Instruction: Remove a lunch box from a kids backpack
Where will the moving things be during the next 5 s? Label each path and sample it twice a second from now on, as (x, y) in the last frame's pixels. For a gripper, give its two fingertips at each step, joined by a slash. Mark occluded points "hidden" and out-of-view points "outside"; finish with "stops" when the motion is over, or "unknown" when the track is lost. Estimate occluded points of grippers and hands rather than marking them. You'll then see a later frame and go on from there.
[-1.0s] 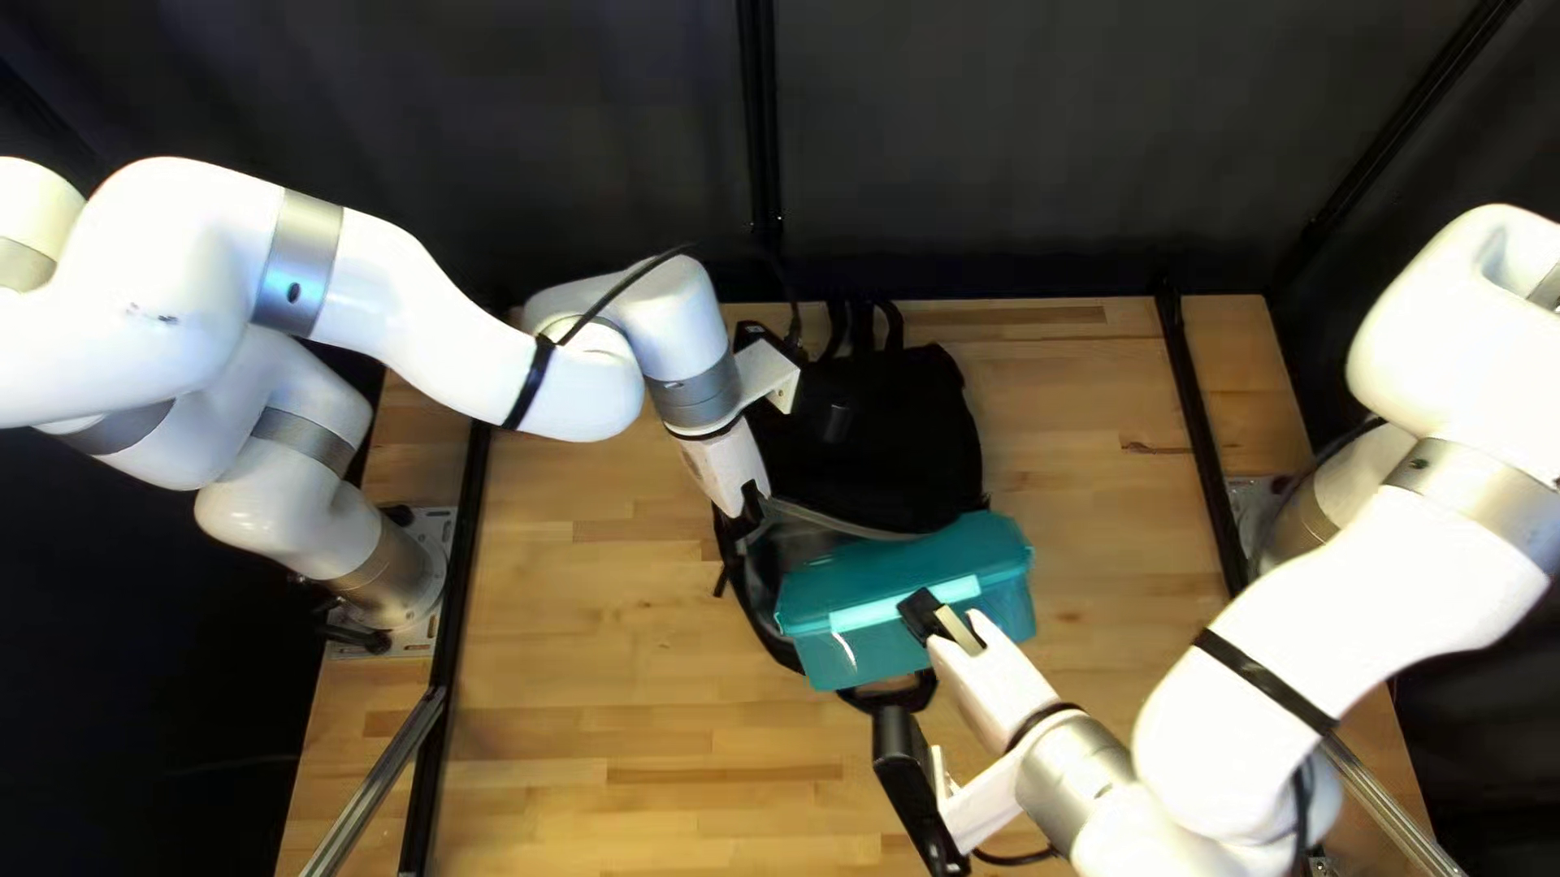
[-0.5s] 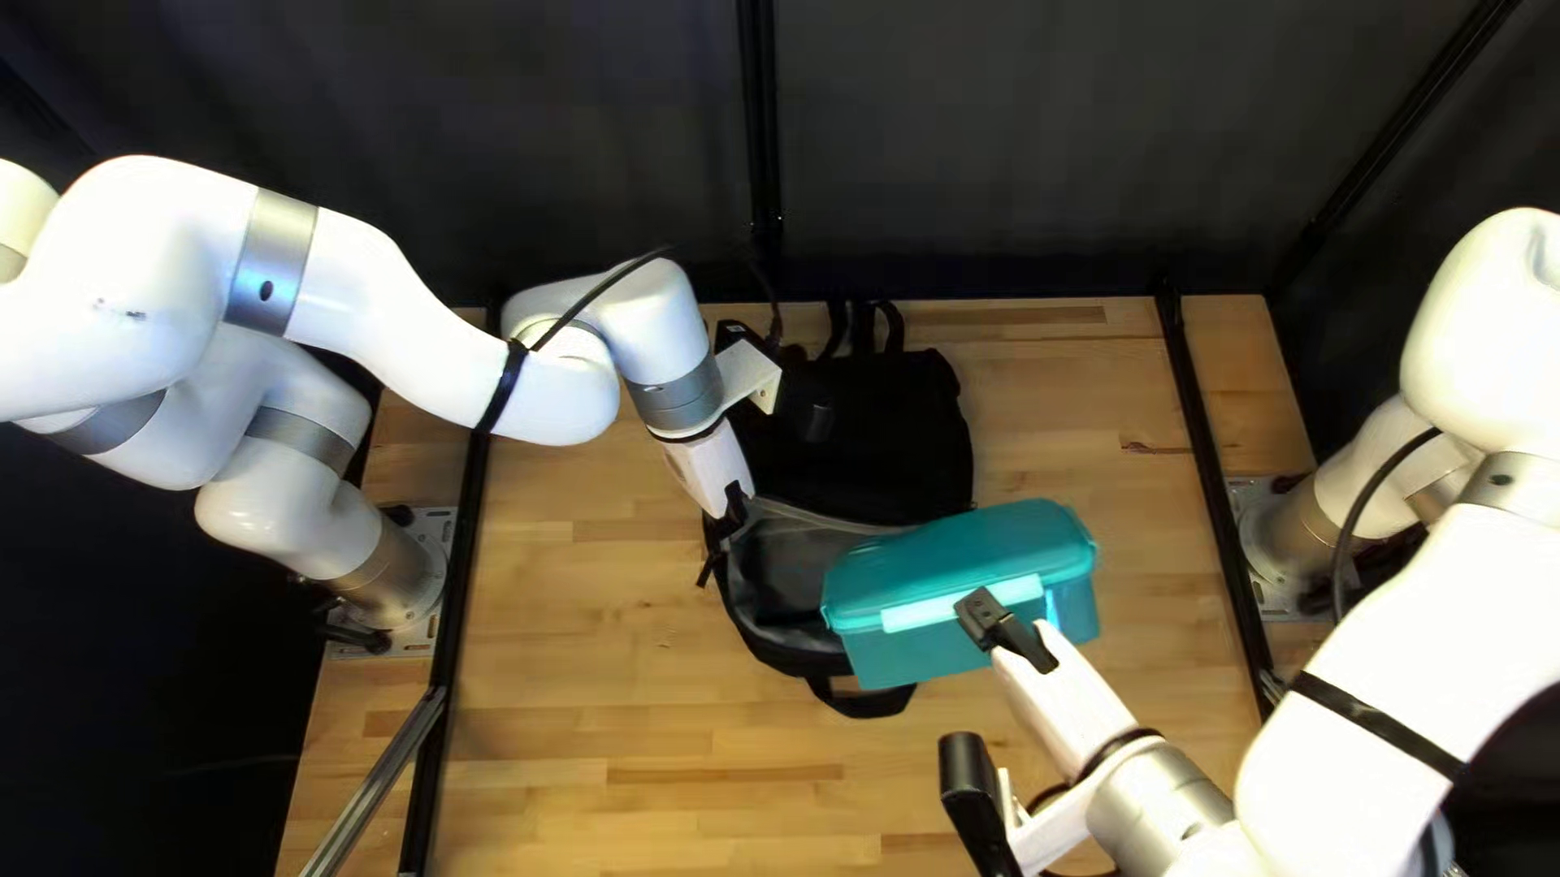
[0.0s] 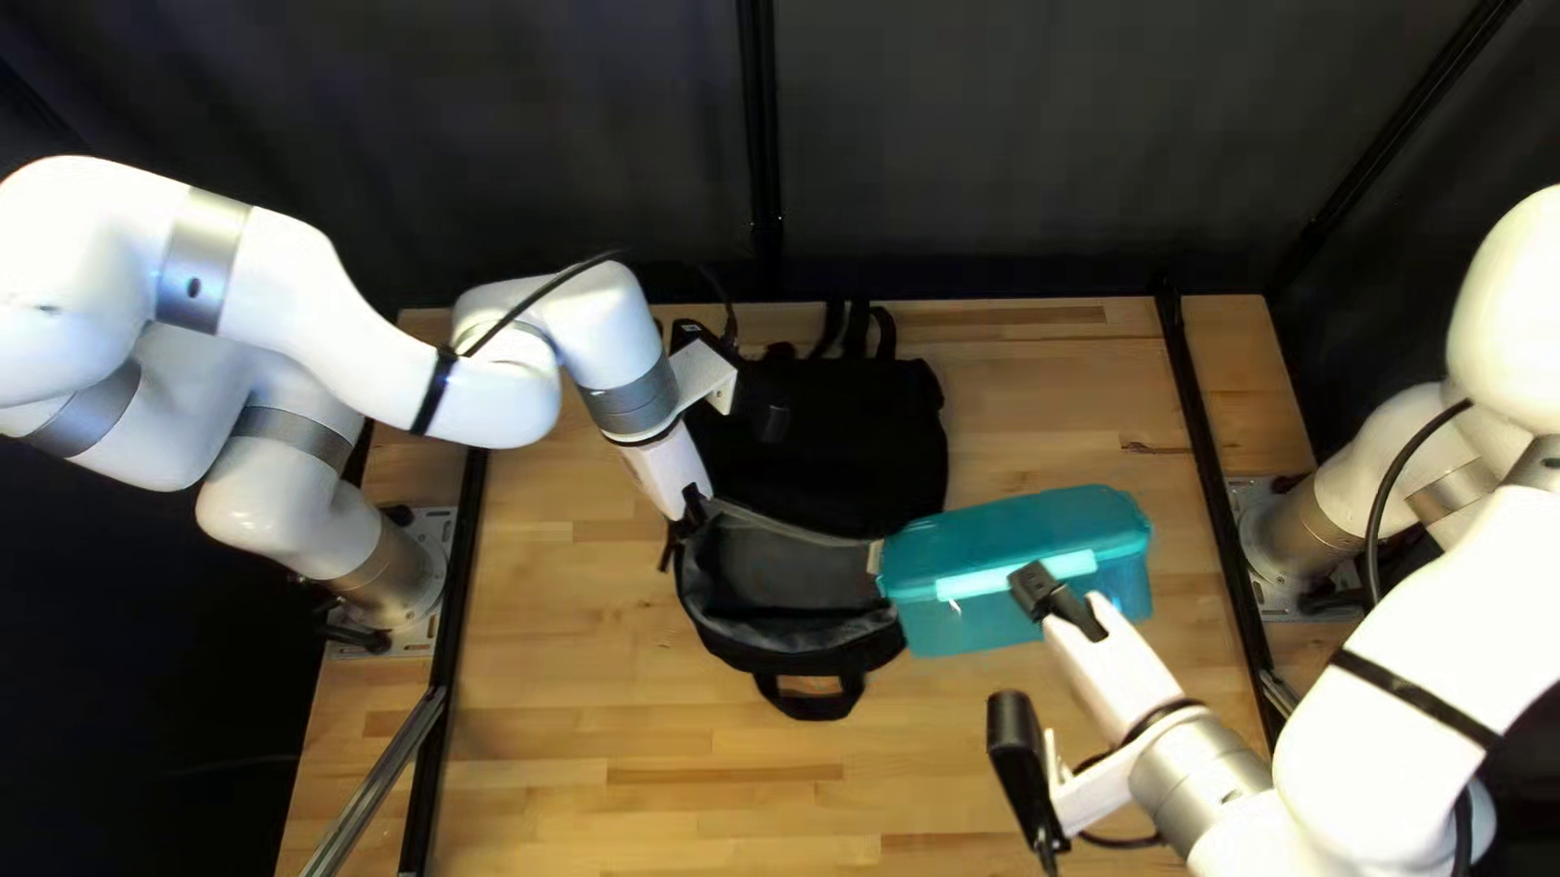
teal lunch box: (1014, 570) (1032, 492) (1051, 414) (1031, 364) (1004, 344) (1014, 359) (1021, 377) (1020, 403) (1021, 430) (1026, 456) (1026, 456)
black kids backpack: (812, 519) (791, 524) (770, 529) stops
robot's left gripper: (688, 524)/(688, 524) (653, 527)/(653, 527) (637, 537)/(637, 537) (634, 538)/(634, 538) (639, 538)/(639, 538) (640, 536)/(640, 536) (642, 538)/(642, 538) (645, 538)/(645, 538) (646, 543)/(646, 543) (647, 543)/(647, 543) (637, 530)/(662, 555)
robot's right gripper: (1026, 582)/(1026, 582) (1056, 504)/(1056, 504) (1053, 401)/(1053, 401) (1030, 352)/(1030, 352) (1008, 351)/(1008, 351) (1017, 373)/(1017, 373) (1021, 401)/(1021, 401) (1031, 447)/(1031, 447) (1039, 534)/(1025, 491) (1057, 547)/(1045, 502) (1082, 503)/(1070, 451)

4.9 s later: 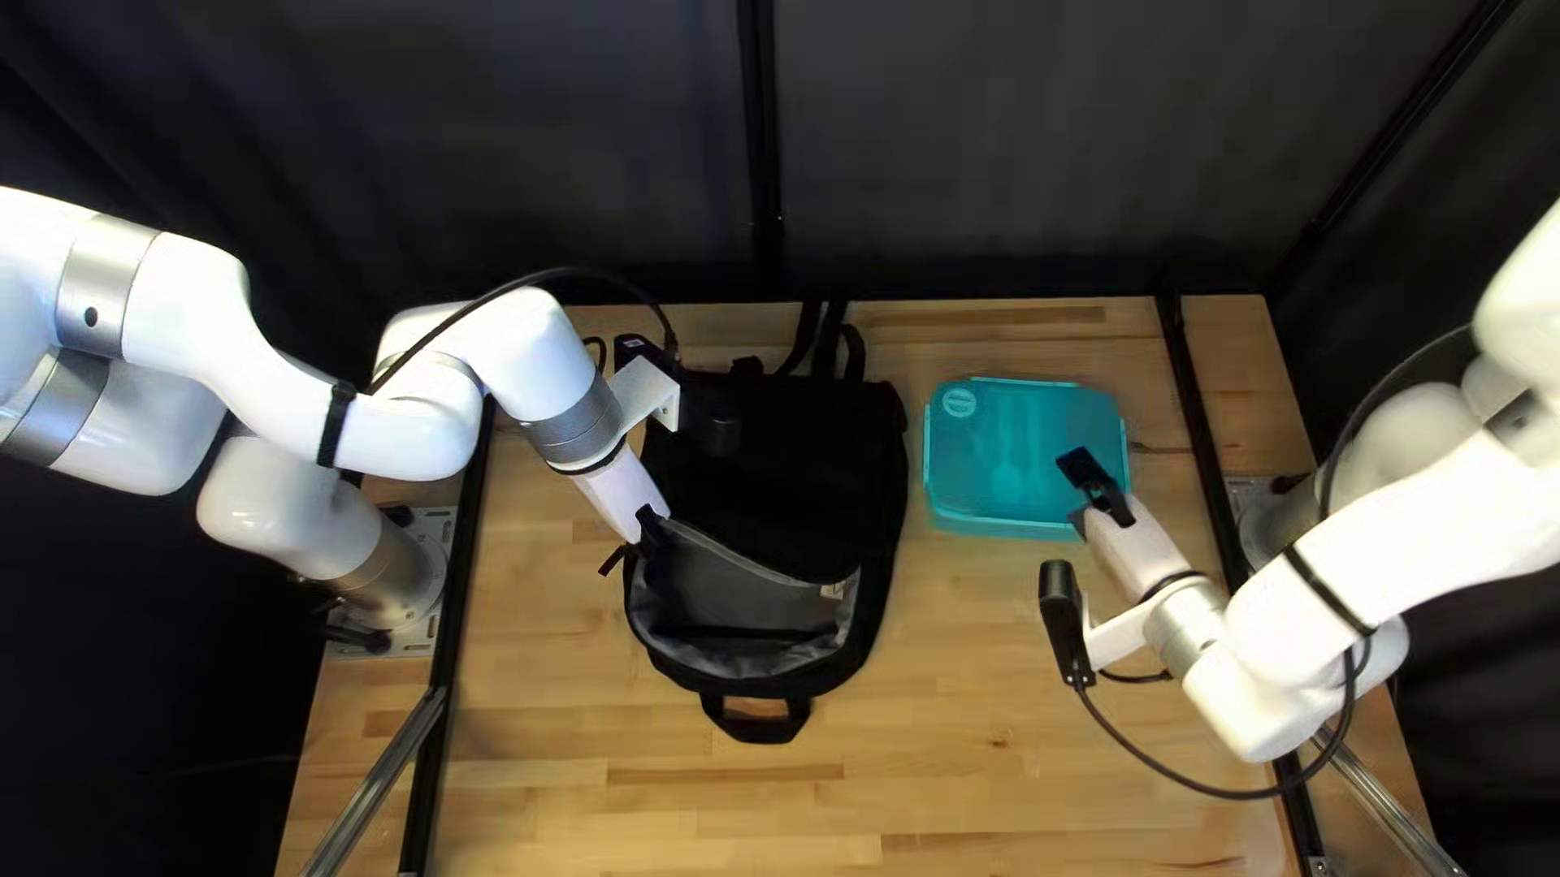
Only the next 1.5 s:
robot's left gripper: (649, 541)/(653, 545) (614, 534)/(662, 587) (603, 542)/(652, 602) (590, 459)/(650, 519)
robot's right gripper: (1079, 512)/(1067, 462) (1088, 481)/(1075, 424) (1096, 462)/(1082, 400) (1098, 409)/(1081, 337)

